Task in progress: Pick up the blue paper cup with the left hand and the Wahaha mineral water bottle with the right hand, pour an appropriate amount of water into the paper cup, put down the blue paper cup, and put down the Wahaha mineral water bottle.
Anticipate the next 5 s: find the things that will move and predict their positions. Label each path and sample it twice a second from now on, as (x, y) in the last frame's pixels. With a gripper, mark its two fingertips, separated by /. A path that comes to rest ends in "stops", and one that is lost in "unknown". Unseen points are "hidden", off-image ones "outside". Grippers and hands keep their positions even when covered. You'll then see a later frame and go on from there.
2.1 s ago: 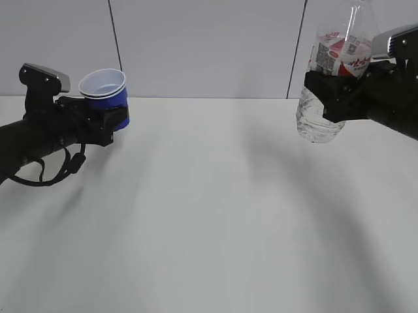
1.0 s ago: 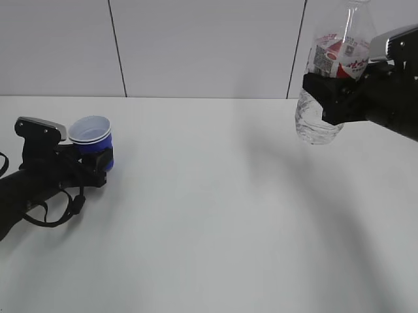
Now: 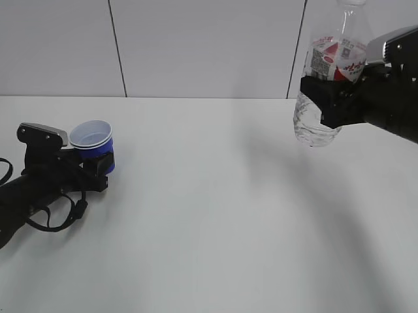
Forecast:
robot's left gripper: (91, 153)/(111, 158) (89, 152)/(113, 158) (87, 152)/(114, 159) (81, 167)/(108, 174) (51, 144)/(82, 152) outside/(33, 126) outside outside stops

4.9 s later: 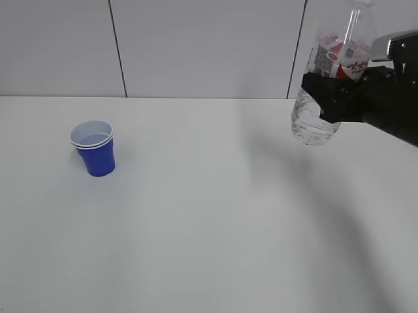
clear water bottle with red label: (334, 70) (314, 79) (298, 110) (297, 111) (292, 113) stops
robot's right gripper: (308, 77)/(331, 68) (295, 89)/(315, 81) (283, 117)/(301, 110) (281, 119)/(299, 112) (275, 124)/(293, 114) (271, 126)/(295, 113) (277, 129)/(302, 117) (290, 133)/(319, 123) (309, 121)/(341, 112) (354, 81)/(396, 66) outside

